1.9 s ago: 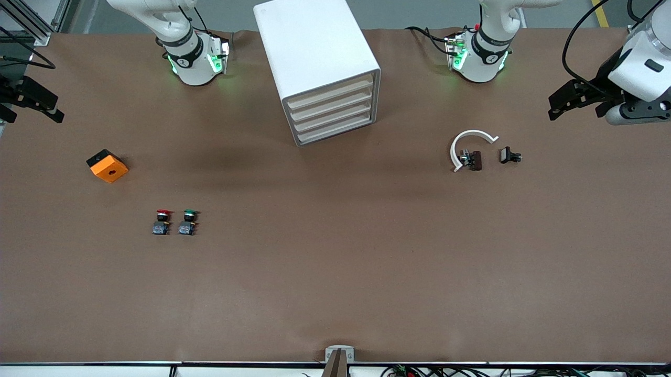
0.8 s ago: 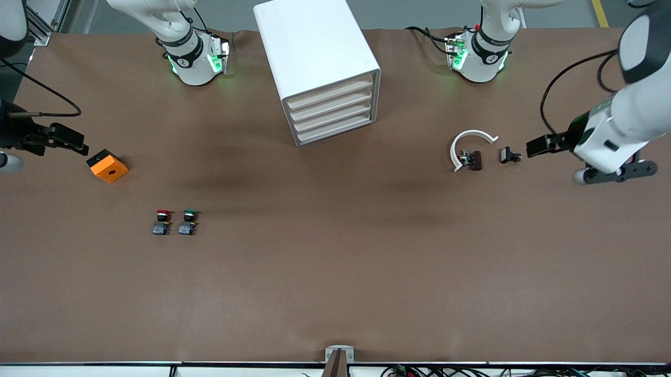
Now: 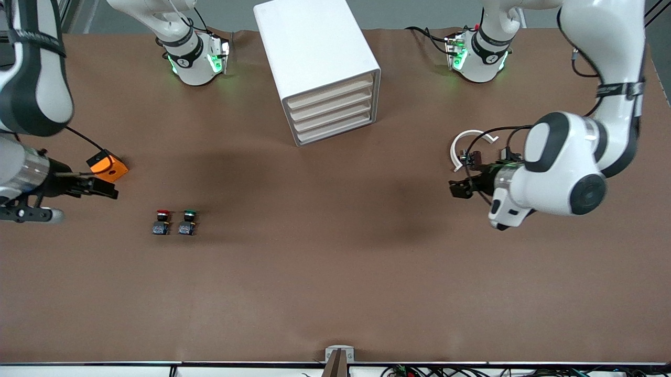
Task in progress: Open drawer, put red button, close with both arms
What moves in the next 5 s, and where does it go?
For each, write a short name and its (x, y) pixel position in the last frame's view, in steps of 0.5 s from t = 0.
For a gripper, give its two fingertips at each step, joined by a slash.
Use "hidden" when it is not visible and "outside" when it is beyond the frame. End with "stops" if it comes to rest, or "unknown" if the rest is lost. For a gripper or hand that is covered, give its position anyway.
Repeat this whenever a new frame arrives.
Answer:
red push button: (161, 222) (161, 222) (161, 222) (161, 222) (161, 222) (161, 222) (175, 205) (191, 185) (207, 165) (246, 154) (290, 144)
white cabinet drawer: (323, 82) (323, 82) (323, 82) (323, 82) (323, 82) (323, 82) (326, 89) (329, 98) (332, 107) (334, 114) (337, 121)
robot's left gripper: (453, 184)/(480, 169) (403, 177)/(424, 155) (372, 166)/(377, 139) (350, 147)/(347, 123) (344, 129)/(343, 108) (336, 115)/(335, 102) (333, 106)/(332, 101) (334, 111)/(334, 108) (342, 133)/(342, 130) (346, 150)/(346, 147) (349, 166)/(347, 152)
robot's right gripper: (80, 193)/(114, 194) (115, 209)/(144, 212) (135, 223)/(161, 226) (140, 226)/(166, 229) (147, 226)/(171, 228) (156, 225)/(167, 227) (151, 219)/(162, 221) (161, 185)/(173, 191) (200, 167)/(210, 175) (239, 151)/(249, 160) (285, 132)/(294, 141)

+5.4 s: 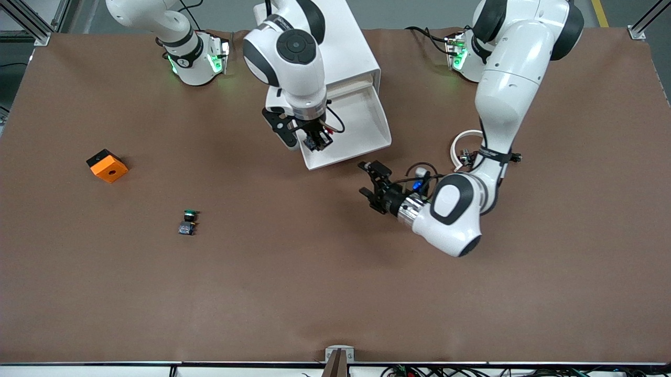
red push button: (322, 136) (329, 139) (337, 141) (337, 141) (337, 141) (337, 141) (337, 141) (337, 141) (335, 138) (330, 124) hidden
white cabinet drawer: (339, 126) (339, 126) (339, 126) (339, 126) (339, 126) (339, 126) (339, 126) (339, 126) (337, 122) (333, 109) (325, 87)
robot's left gripper: (361, 189)/(360, 165) (388, 215)/(388, 187) (406, 215)/(408, 184) (414, 218)/(429, 188) (410, 214)/(436, 194) (388, 208)/(419, 194) (363, 190)/(393, 181) (350, 171)/(378, 165) (345, 166)/(373, 160) (336, 148)/(363, 141) (330, 129)/(357, 123)
robot's right gripper: (312, 139)/(320, 148) (323, 141)/(331, 150) (329, 134)/(345, 150) (315, 145)/(336, 164) (254, 170)/(281, 188) (147, 183)/(180, 193) (72, 183)/(109, 185) (41, 179)/(83, 181) (37, 169)/(78, 171) (5, 134)/(48, 137) (13, 126)/(55, 128)

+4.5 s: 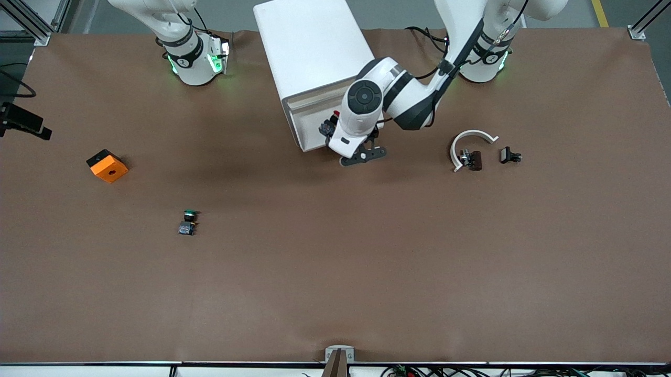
white cabinet drawer: (332, 108) (325, 87) (324, 85) stops
robot's left gripper: (336, 146)/(362, 140) (329, 129)/(356, 123) (324, 120)/(351, 114) (322, 123)/(349, 117) (355, 174)/(382, 164) (418, 209)/(445, 192) (478, 208)/(509, 190) (543, 183)/(583, 172) (574, 136)/(621, 130) (578, 125)/(623, 123) (563, 116)/(607, 115)
robot's right gripper: (6, 132)/(49, 136) (13, 125)/(55, 128) (12, 116)/(55, 118) stops

